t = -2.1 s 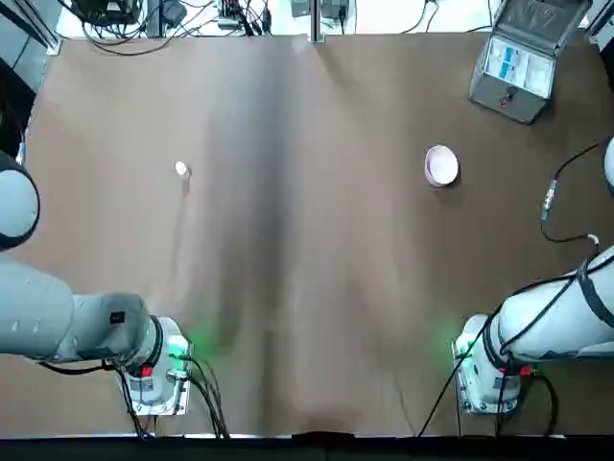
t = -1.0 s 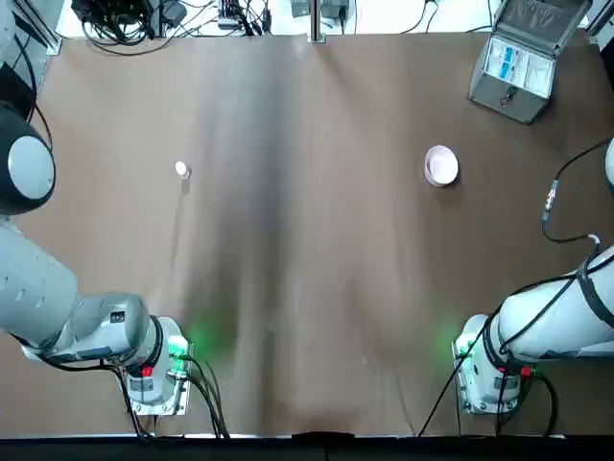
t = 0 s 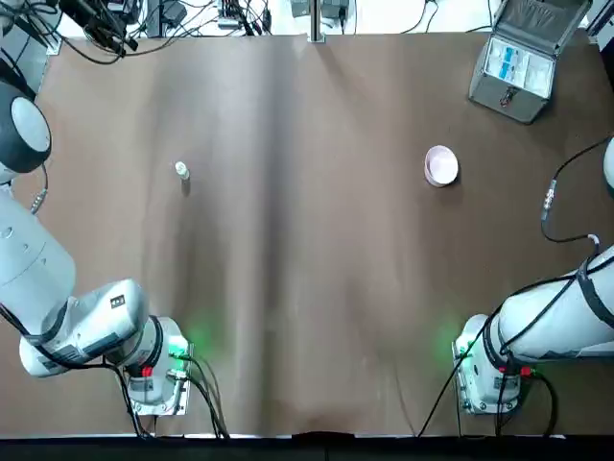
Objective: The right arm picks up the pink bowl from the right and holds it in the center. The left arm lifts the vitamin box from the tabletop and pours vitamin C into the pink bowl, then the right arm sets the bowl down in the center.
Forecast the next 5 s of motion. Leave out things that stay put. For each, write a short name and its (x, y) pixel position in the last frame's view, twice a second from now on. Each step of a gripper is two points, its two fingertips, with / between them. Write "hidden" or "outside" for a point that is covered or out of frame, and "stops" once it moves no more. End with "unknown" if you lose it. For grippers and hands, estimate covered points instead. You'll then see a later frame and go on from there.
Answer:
small white vitamin bottle: (182, 171) (182, 171) (182, 171) (182, 171) (182, 171) (182, 171) (182, 171) (182, 171) (183, 171) (183, 170) (190, 158)
left gripper: (137, 48)/(124, 55) (137, 60)/(133, 67) (148, 88)/(138, 100) (158, 108)/(145, 131) (167, 131)/(153, 156) (173, 148)/(160, 174) (181, 154)/(168, 182) (189, 157)/(176, 185) (189, 160)/(178, 183) (187, 163)/(179, 180) (194, 152)/(188, 166)
right gripper: outside outside outside outside (492, 45)/(525, 49) (478, 91)/(507, 97) (467, 126)/(490, 132) (458, 152)/(474, 156) (455, 160)/(468, 163) (455, 164)/(465, 168) (455, 167)/(463, 171)

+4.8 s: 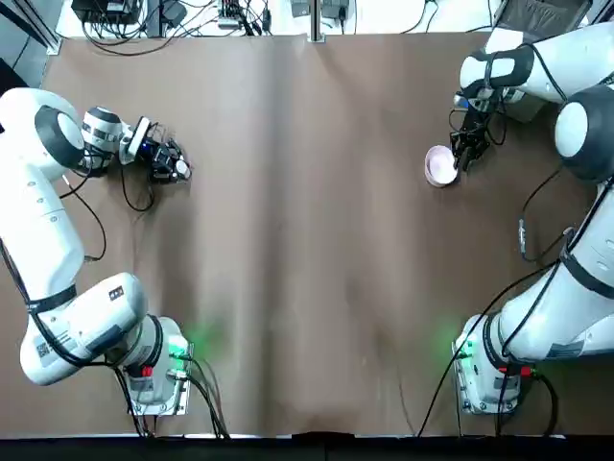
small white vitamin bottle: (183, 170) (201, 139) (220, 108) (241, 80) (271, 73) (301, 66) (324, 58) (329, 46) (329, 48) (325, 53) (321, 56)
pink bowl: (441, 166) (442, 167) (442, 168) (442, 167) (424, 148) (405, 129) (384, 116) (355, 118) (341, 117) (335, 114) (331, 111)
left gripper: (186, 164)/(179, 179) (205, 133)/(200, 148) (224, 103)/(221, 117) (246, 75)/(243, 89) (276, 67)/(273, 82) (305, 60)/(303, 75) (328, 51)/(326, 67) (334, 38)/(332, 54) (335, 40)/(333, 56) (333, 46)/(329, 63) (329, 51)/(324, 68)
right gripper: (455, 167)/(463, 171) (455, 168)/(462, 171) (455, 168)/(460, 171) (455, 168)/(458, 170) (438, 150)/(441, 152) (420, 131)/(423, 133) (399, 118)/(402, 120) (370, 123)/(372, 124) (354, 123)/(357, 124) (348, 120)/(351, 121) (345, 117)/(347, 119)

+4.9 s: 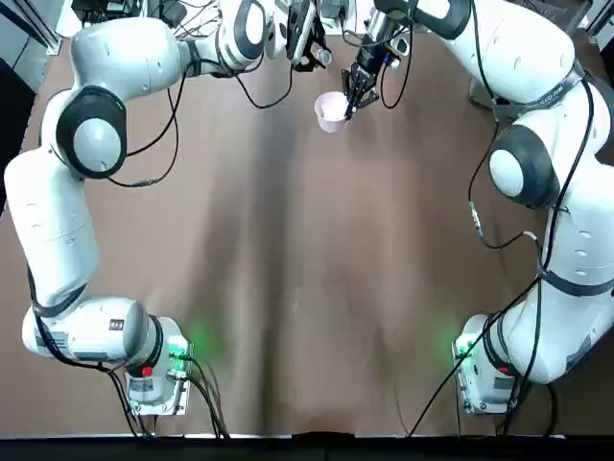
small white vitamin bottle: (321, 55) (318, 58) (313, 61) (312, 66) (311, 69) (310, 68) (314, 71) (319, 74) stops
left gripper: (330, 50)/(325, 67) (327, 54)/(321, 70) (321, 59)/(316, 74) (321, 65)/(314, 78) (320, 67)/(312, 79) (319, 66)/(312, 78) (322, 69)/(315, 80) (327, 71)/(319, 81) stops

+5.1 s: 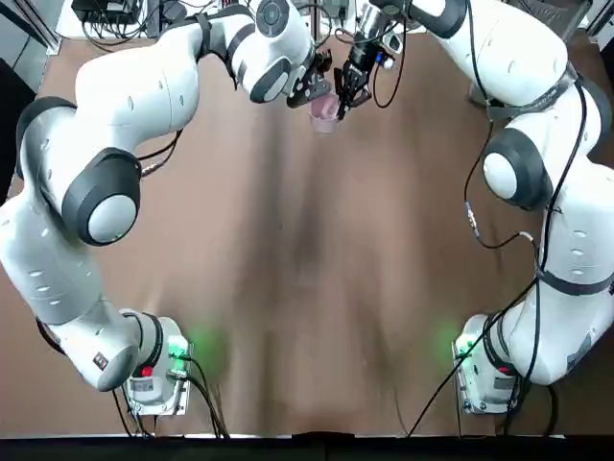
small white vitamin bottle: (321, 73) (323, 71) (325, 72) (325, 77) (324, 80) (321, 74) (315, 72) (305, 65) (285, 60) (255, 66) (228, 84)
pink bowl: (325, 112) (324, 111) (325, 108) (326, 107) (326, 105) (326, 104) (326, 104) (326, 104) (327, 102) (338, 98) (338, 104)
left gripper: (330, 70)/(319, 79) (332, 69)/(319, 76) (333, 72)/(319, 77) (333, 77)/(319, 80) (332, 79)/(318, 83) (330, 72)/(318, 80) (323, 70)/(314, 81) (313, 64)/(306, 78) (289, 53)/(286, 71) (257, 58)/(257, 76) (232, 77)/(231, 93)
right gripper: (338, 117)/(341, 119) (338, 116)/(341, 118) (338, 114)/(341, 116) (339, 113)/(341, 115) (339, 110)/(342, 112) (339, 109)/(342, 111) (339, 109)/(342, 110) (339, 109)/(342, 110) (341, 107)/(343, 109) (351, 103)/(354, 105) (350, 110)/(353, 111)

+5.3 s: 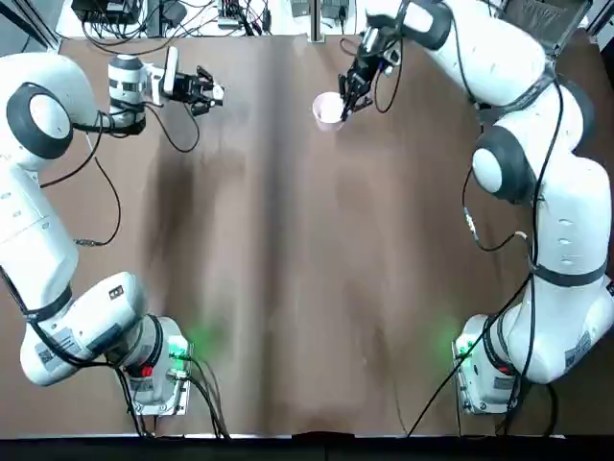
small white vitamin bottle: (218, 95) (206, 116) (205, 134) (208, 141) stops
pink bowl: (330, 111) (315, 124) (311, 134) (309, 138) stops
left gripper: (223, 88)/(222, 104) (211, 109)/(211, 123) (210, 129)/(208, 143) (213, 135)/(211, 150) (204, 118)/(201, 138) (194, 96)/(188, 121) (189, 70)/(182, 99) (193, 39)/(187, 68) (191, 21)/(184, 44) (184, 14)/(175, 26) (172, 9)/(158, 30)
right gripper: (342, 118)/(344, 120) (326, 134)/(329, 135) (321, 143)/(324, 144) (320, 147)/(323, 148) (317, 140)/(324, 146) (314, 129)/(327, 142) (328, 108)/(345, 123) (367, 69)/(387, 82) outside outside (439, 0)/(464, 6)

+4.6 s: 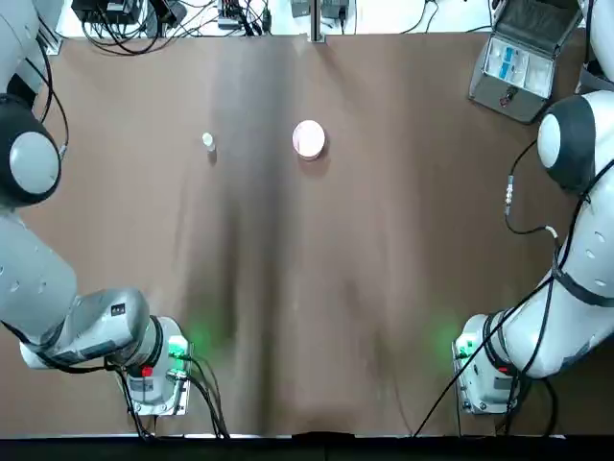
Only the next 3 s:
left gripper: (180, 12)/(172, 24) (170, 8)/(155, 32) outside outside outside outside outside

